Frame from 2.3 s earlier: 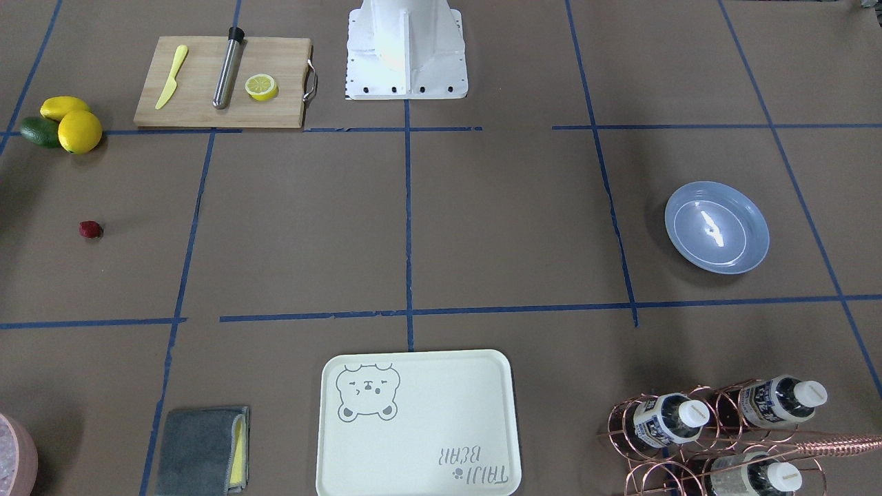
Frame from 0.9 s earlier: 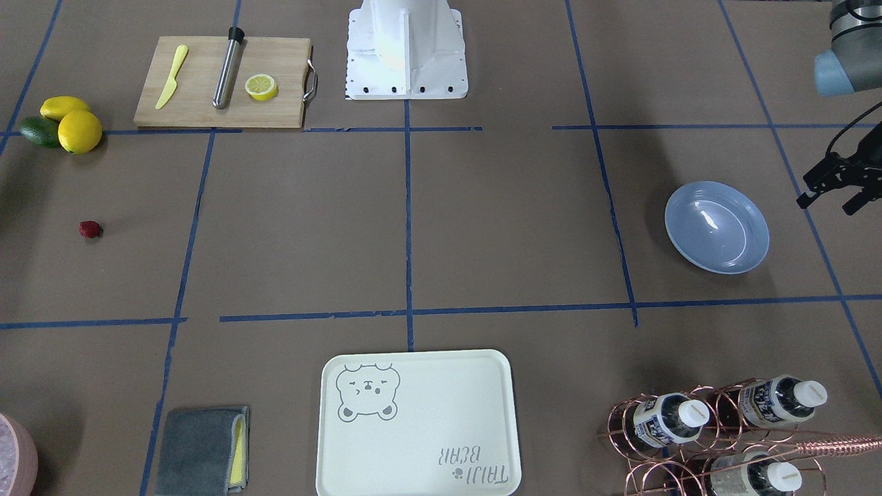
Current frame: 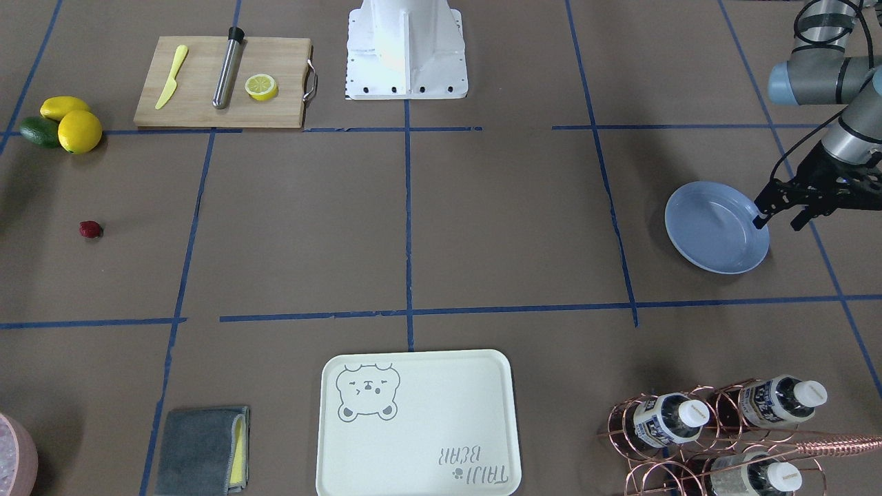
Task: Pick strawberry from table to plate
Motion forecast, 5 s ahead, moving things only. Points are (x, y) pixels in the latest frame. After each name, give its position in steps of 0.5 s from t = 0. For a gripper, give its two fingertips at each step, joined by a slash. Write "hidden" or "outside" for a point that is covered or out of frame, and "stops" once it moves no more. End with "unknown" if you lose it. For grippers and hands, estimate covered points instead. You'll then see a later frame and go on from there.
blue plate: (717, 227) (715, 227) (713, 226) (710, 228) (662, 238) (571, 250) (428, 212) (410, 205) (405, 203) stops
robot's left gripper: (794, 227)/(756, 225) (779, 230)/(749, 228) (765, 230)/(752, 229) (752, 223)/(750, 223) (752, 248)/(749, 248) (626, 237)/(624, 238) (470, 195)/(468, 195) (445, 182)/(444, 183) (447, 182)/(446, 182) (456, 190)/(448, 191) (492, 201)/(455, 206)
robot's right gripper: outside outside outside outside outside outside outside outside (8, 207)/outside (27, 206)/outside (60, 207)/(5, 209)

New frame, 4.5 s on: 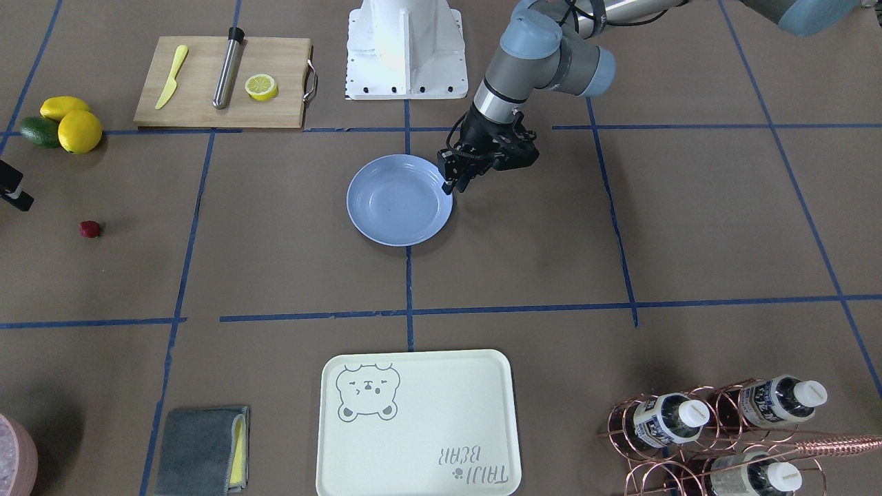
red strawberry: (91, 229) (91, 229) (91, 229) (91, 229) (91, 229) (91, 229) (91, 229) (93, 229) (142, 224) (250, 214) (358, 204)
robot's left gripper: (456, 190)/(448, 191) (492, 201)/(455, 206) (524, 205)/(480, 208) (541, 209)/(497, 212) (544, 209)/(499, 211) (544, 209)/(499, 211) (544, 209)/(499, 212) (544, 209)/(499, 212) (557, 216)/(511, 217) (624, 235)/(574, 234) (705, 242)/(651, 238)
robot's right gripper: (27, 206)/outside (60, 207)/(5, 209) (81, 206)/(28, 208) (96, 223)/(44, 225) (109, 231)/(61, 233) (108, 230)/(72, 232) (105, 231)/(74, 232) (97, 234)/(80, 235) (121, 229)/(103, 232) (230, 229)/(213, 231) (367, 206)/(350, 207)

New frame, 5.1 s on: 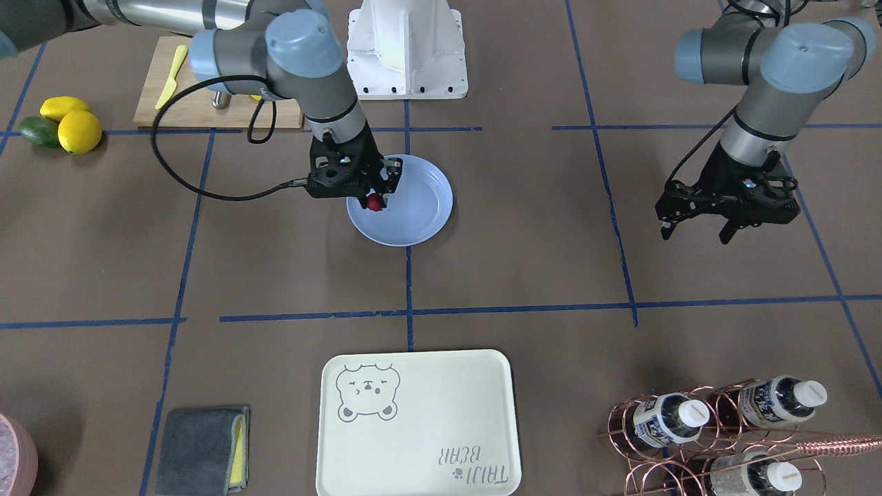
red strawberry: (375, 203) (384, 204) (394, 205) (402, 207) stops
robot's left gripper: (717, 241)/(663, 237) (783, 237)/(726, 230) (791, 236)/(734, 228) (795, 236)/(738, 228) (848, 234)/(787, 226) outside/(879, 193) outside outside outside outside outside
robot's right gripper: (380, 206)/(363, 207) (413, 210)/(397, 211) (410, 211)/(394, 212) (423, 205)/(382, 206) (369, 204)/(314, 202) (174, 222)/(104, 229) outside outside outside outside outside

